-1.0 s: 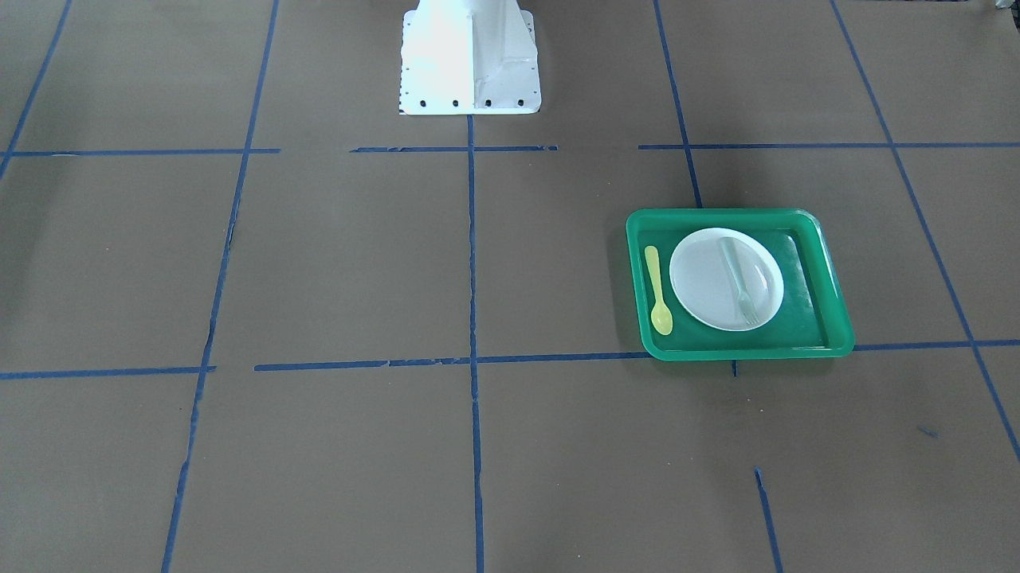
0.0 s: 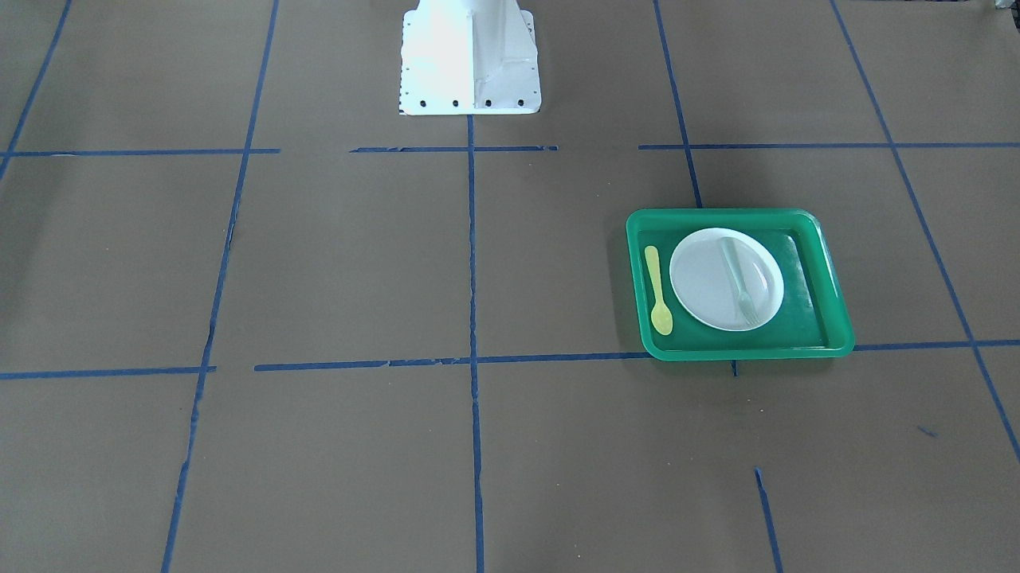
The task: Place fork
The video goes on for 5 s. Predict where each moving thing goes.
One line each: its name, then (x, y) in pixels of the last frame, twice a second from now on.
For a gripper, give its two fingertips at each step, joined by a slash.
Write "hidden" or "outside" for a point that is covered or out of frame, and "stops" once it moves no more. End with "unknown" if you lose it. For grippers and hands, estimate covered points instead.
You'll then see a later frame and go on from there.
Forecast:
pale green plastic fork: (738, 277) (738, 277) (738, 277) (738, 277) (738, 277) (740, 277) (746, 277) (751, 277) (779, 275) (807, 274) (808, 275)
robot's left gripper: outside (938, 256)/(879, 247) (808, 280)/(753, 277) (773, 279)/(721, 277) (765, 278)/(715, 277) (753, 279)/(714, 277) (736, 279)/(726, 279) (745, 275)/(735, 274) (797, 268)/(787, 267) (804, 267)/(794, 266) (806, 269)/(795, 268)

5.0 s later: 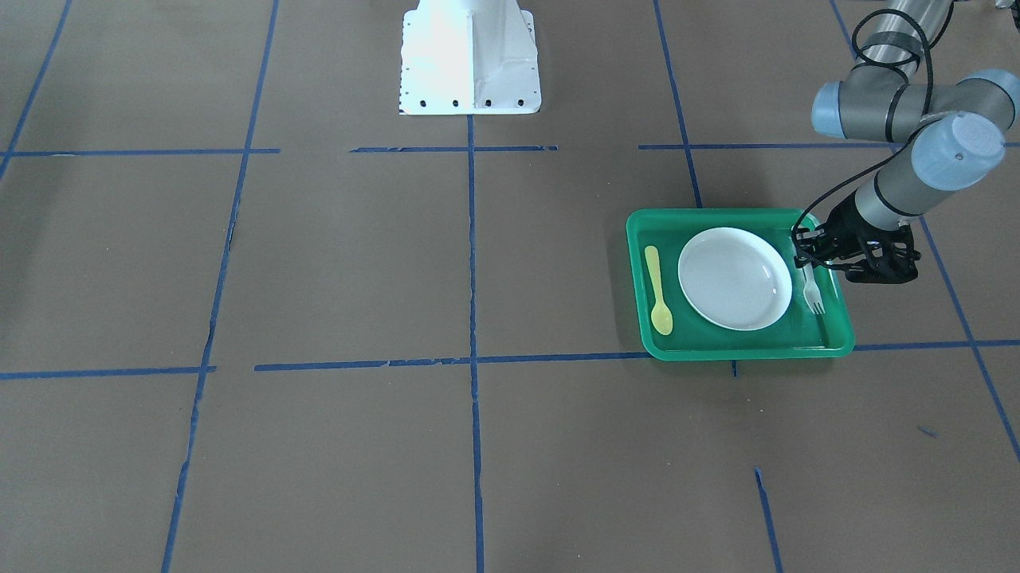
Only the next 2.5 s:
robot's left gripper: (806, 269)/(795, 268) (829, 271)/(795, 269) (988, 274)/(926, 267) outside outside outside

